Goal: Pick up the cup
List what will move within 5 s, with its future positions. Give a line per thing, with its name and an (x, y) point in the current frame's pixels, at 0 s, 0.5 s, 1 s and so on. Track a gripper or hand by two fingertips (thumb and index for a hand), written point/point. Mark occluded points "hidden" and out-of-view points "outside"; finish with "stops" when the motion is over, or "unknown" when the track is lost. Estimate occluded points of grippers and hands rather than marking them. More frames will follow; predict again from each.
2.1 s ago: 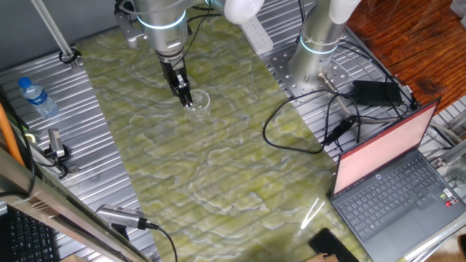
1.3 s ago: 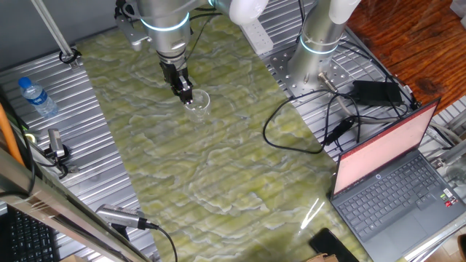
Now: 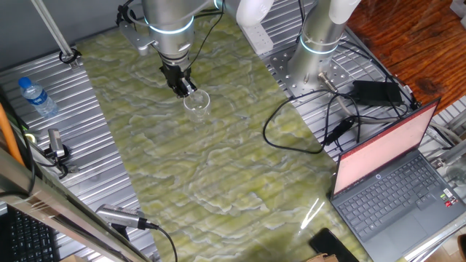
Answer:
white pipette tip box with clear lid: hidden hidden (446, 62) (442, 63) (434, 57) (433, 57) (432, 57) stops
human hand: outside outside outside (456, 79)/(462, 71) outside outside outside (456, 60)/(443, 63) outside outside outside
gripper: (181, 97)/(180, 96) (181, 97)/(180, 96) (181, 97)/(180, 96) (178, 98)/(178, 98) (169, 103)/(169, 103) (174, 105)/(174, 105) (180, 108)/(179, 108) (188, 110)/(181, 103) (193, 111)/(181, 98) (198, 115)/(179, 93) (198, 117)/(179, 95)

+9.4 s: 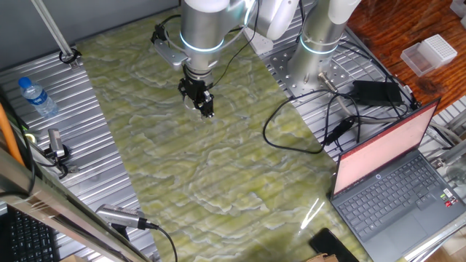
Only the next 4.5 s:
clear plastic cup: (197, 106) (196, 103) (195, 100) (194, 97) (194, 93) (195, 88) (197, 83) (199, 81) (201, 75) (202, 70)
gripper: (203, 117)/(186, 100) (203, 115)/(185, 98) (202, 112)/(184, 95) (202, 108)/(184, 91) (202, 103)/(184, 86) (202, 98)/(184, 80) (205, 92)/(186, 73) (207, 88)/(188, 69) (209, 83)/(190, 63) (211, 78)/(192, 58)

